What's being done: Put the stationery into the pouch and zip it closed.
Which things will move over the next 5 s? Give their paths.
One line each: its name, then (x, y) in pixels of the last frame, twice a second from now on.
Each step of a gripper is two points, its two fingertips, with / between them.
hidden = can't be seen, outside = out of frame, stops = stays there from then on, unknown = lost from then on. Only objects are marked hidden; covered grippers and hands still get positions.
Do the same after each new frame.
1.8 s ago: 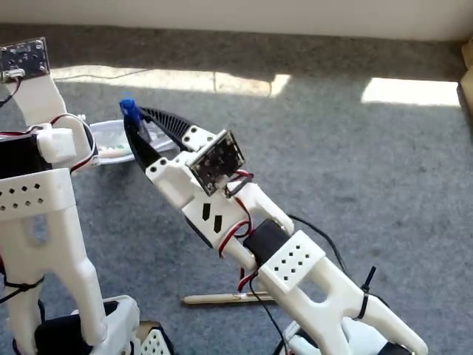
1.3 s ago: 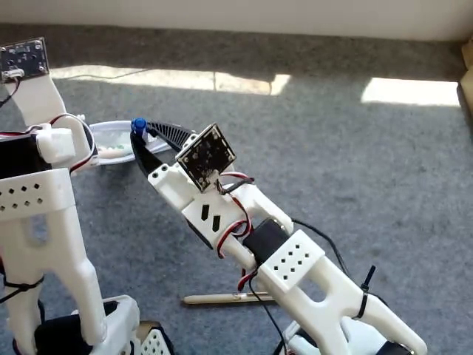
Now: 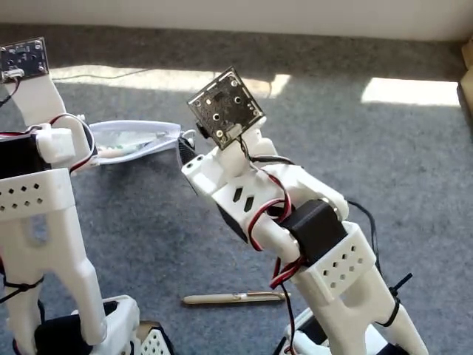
beige pen: (236, 298) (236, 298) hidden hidden hidden hidden hidden hidden hidden hidden (226, 231)
right gripper: (179, 138)/(197, 124) (197, 224)/(213, 208) (201, 307)/(210, 283) (198, 311)/(205, 285) (199, 309)/(206, 286) (200, 308)/(206, 287) (202, 306)/(206, 289) (204, 302)/(206, 293) (205, 299)/(208, 289) (205, 264)/(213, 255) (211, 223)/(222, 216)

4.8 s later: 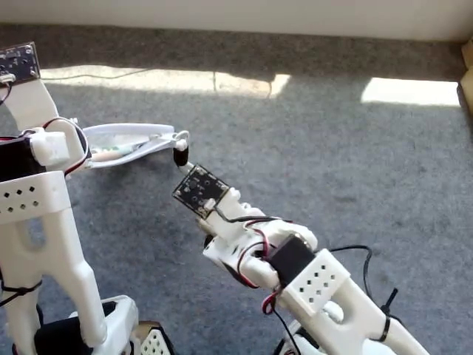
translucent zipper pouch: (126, 145) (137, 149) (163, 149) (176, 159) (177, 163) (175, 166) (174, 166) (174, 166) (171, 166) stops
blue pen: hidden (137, 152) (157, 146) hidden hidden hidden hidden hidden hidden hidden hidden
beige pen: (222, 248) (231, 205) (235, 189) (241, 181) (244, 171) (238, 152) (219, 139) (186, 128) (173, 142) (174, 149) (176, 166)
left gripper: (77, 144)/(83, 146) (89, 146)/(95, 148) (113, 145)/(119, 147) (122, 157)/(129, 159) (124, 161)/(130, 163) (122, 162)/(129, 164) (122, 162)/(128, 164) (121, 162)/(128, 164) (118, 161)/(125, 163) stops
right gripper: (205, 238)/(215, 230) (220, 200)/(233, 195) (225, 178)/(238, 174) (233, 164)/(246, 160) (240, 151)/(255, 148) (239, 133)/(256, 130) (222, 122)/(243, 116) (185, 108)/(205, 101) (159, 130)/(176, 121) (157, 137)/(174, 127) (160, 139)/(177, 122)

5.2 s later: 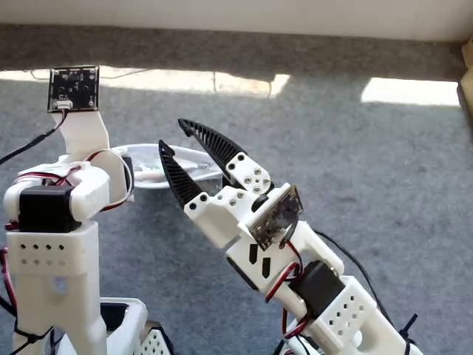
right gripper: (160, 140)/(179, 120) (183, 123)/(202, 105) (209, 159)/(228, 142) (229, 191)/(249, 172) (222, 202)/(248, 179) (216, 206)/(245, 182) (213, 199)/(240, 177) (210, 192)/(235, 173) (212, 187)/(235, 170) (216, 184)/(235, 170) (218, 189)/(234, 180)

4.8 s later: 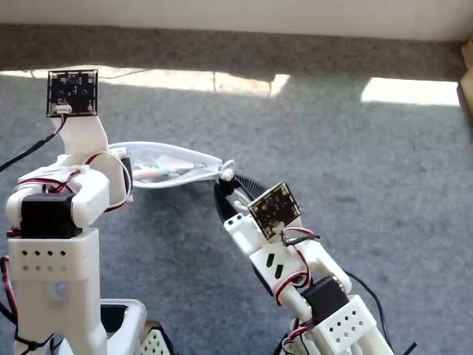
translucent zipper pouch: (167, 165) (168, 166) (172, 173) (172, 168) (212, 156) (247, 147) (254, 146) (254, 146) (254, 146) (285, 168) (285, 167)
beige pen: (170, 175) (170, 175) (176, 179) (177, 174) hidden hidden hidden hidden hidden (265, 162) (266, 161)
left gripper: (115, 163)/(122, 165) (117, 163)/(123, 165) (118, 158)/(149, 156) (118, 148)/(154, 146) (180, 132)/(218, 137) (233, 129)/(272, 144) (241, 137)/(280, 156) (242, 141)/(283, 164) (199, 135)/(236, 156) (204, 167)/(228, 189) (219, 170)/(242, 195)
right gripper: (216, 184)/(232, 175) (221, 196)/(237, 186) (211, 211)/(228, 199) (219, 214)/(234, 203) (228, 216)/(244, 206) (237, 214)/(253, 207) (239, 213)/(256, 207) (239, 213)/(256, 207) (239, 214)/(256, 208) (249, 219)/(265, 209) (255, 217)/(272, 207)

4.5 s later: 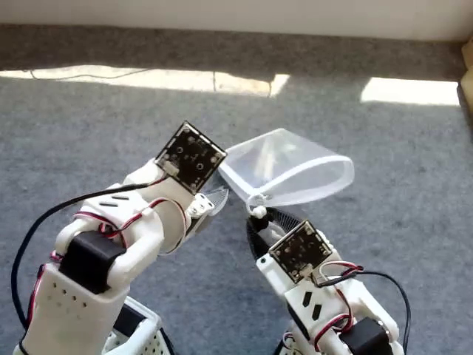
left gripper: (204, 167)/(228, 189) (219, 170)/(242, 195) (234, 173)/(255, 200) (249, 176)/(269, 205) (249, 177)/(269, 206) (248, 179)/(268, 206) (252, 183)/(266, 203) (253, 184)/(260, 195) (253, 183)/(257, 190) stops
right gripper: (249, 219)/(265, 209) (255, 217)/(272, 207) (261, 215)/(278, 205) (268, 214)/(285, 203) (268, 214)/(285, 203) (268, 214)/(285, 203) (268, 214)/(285, 203) (268, 214)/(285, 203) (288, 201)/(305, 192) (316, 185)/(334, 179) (326, 180)/(345, 174)

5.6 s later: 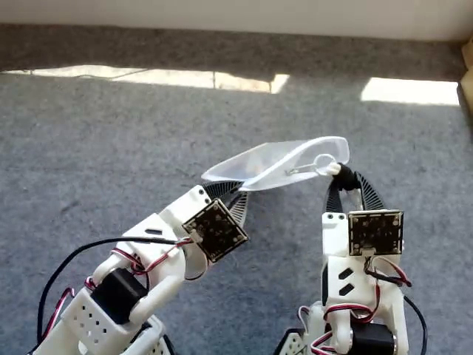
translucent zipper pouch: (277, 164) (282, 170) (286, 175) (289, 180) (286, 180) (280, 181) (281, 177) (277, 170) (273, 165) (274, 169) (276, 175)
beige pen: (256, 163) (259, 168) (262, 174) (264, 178) (262, 179) (258, 180) (258, 178) (255, 174) (251, 170) (251, 171) hidden
left gripper: (244, 182)/(247, 191) (240, 185)/(251, 199) (237, 188)/(256, 208) (239, 196)/(263, 223) (259, 220)/(282, 255) (272, 211)/(293, 238) (276, 203)/(281, 214) (260, 194)/(267, 205) (246, 189)/(253, 199) (244, 190)/(251, 200) (231, 190)/(240, 200)
right gripper: (334, 178)/(354, 172) (332, 177)/(352, 171) (331, 177)/(350, 171) (329, 176)/(348, 171) (323, 178)/(342, 172) (307, 184)/(326, 178) (308, 184)/(327, 178) (318, 181)/(337, 175) (340, 174)/(360, 169) (361, 164)/(383, 161) (370, 160)/(392, 156)

